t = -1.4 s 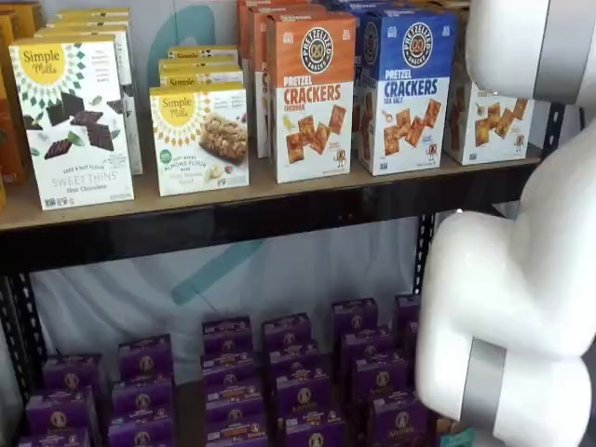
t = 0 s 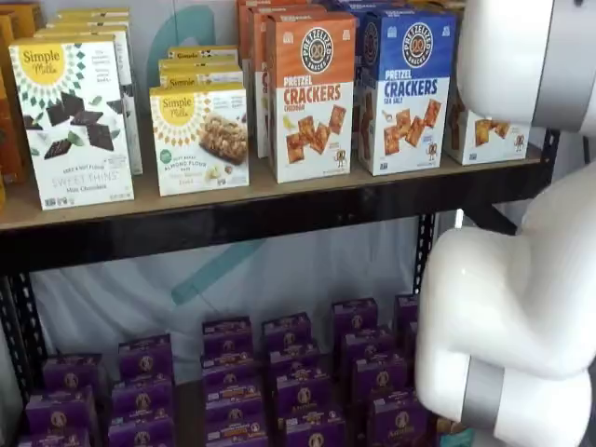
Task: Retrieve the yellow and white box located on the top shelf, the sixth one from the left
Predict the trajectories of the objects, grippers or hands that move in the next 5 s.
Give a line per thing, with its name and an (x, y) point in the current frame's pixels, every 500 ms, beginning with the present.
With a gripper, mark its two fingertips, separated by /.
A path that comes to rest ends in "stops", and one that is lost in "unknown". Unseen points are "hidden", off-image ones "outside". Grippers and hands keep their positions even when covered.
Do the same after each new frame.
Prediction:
robot gripper: (476, 79)/(555, 79) (483, 63)/(555, 63) (480, 53)/(551, 53) (478, 48)/(547, 48) (478, 47)/(546, 47) (478, 47)/(545, 47) (479, 47)/(545, 47) (479, 48)/(545, 48) (481, 49)/(547, 49) stops

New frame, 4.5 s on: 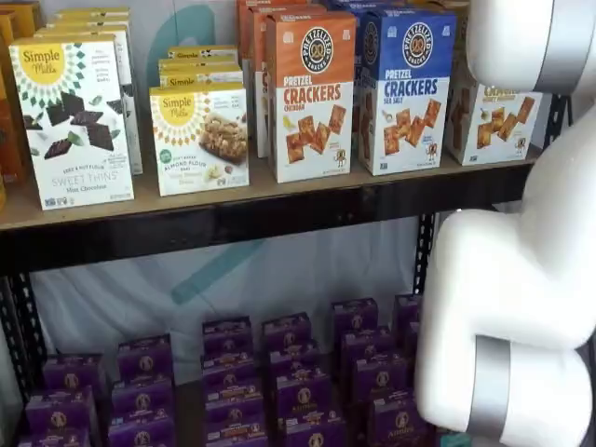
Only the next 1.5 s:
yellow and white pretzel cracker box: (499, 89) (500, 90) (507, 99) (514, 107)
robot gripper: (481, 50)/(548, 50) (482, 51)/(549, 51) (490, 62)/(560, 62) (497, 74)/(570, 74)

